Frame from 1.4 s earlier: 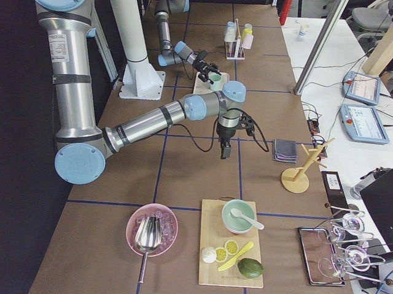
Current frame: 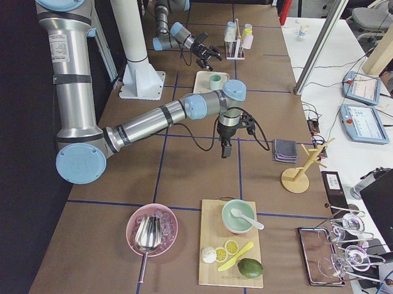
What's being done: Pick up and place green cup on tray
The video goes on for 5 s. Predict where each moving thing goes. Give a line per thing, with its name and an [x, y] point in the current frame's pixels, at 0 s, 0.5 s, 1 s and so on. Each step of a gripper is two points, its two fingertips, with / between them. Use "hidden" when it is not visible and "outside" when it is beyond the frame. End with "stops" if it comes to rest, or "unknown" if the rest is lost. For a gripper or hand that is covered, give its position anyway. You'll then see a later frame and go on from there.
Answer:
robot's left gripper: [222, 61]/[214, 70] [230, 51]/[222, 61] [245, 30]/[238, 39] [253, 4]/[247, 12] outside outside outside outside/[220, 3] stops
robot's right gripper: [221, 141]/[224, 157] [222, 141]/[225, 157] [223, 141]/[226, 157] [224, 140]/[226, 156] [224, 139]/[226, 155] [224, 139]/[226, 156] [225, 141]/[226, 158] [227, 145]/[227, 163] [225, 162]/[225, 183] [217, 192]/[217, 215] [219, 196]/[217, 220]

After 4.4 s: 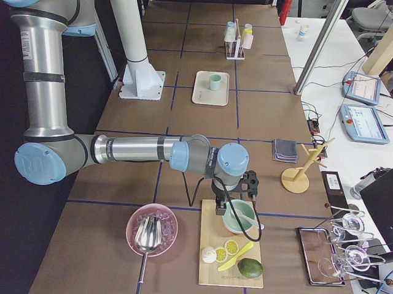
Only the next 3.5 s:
robot's right gripper: [219, 186]/[219, 209] [217, 197]/[215, 220] [222, 196]/[220, 219] [223, 193]/[222, 216] stops

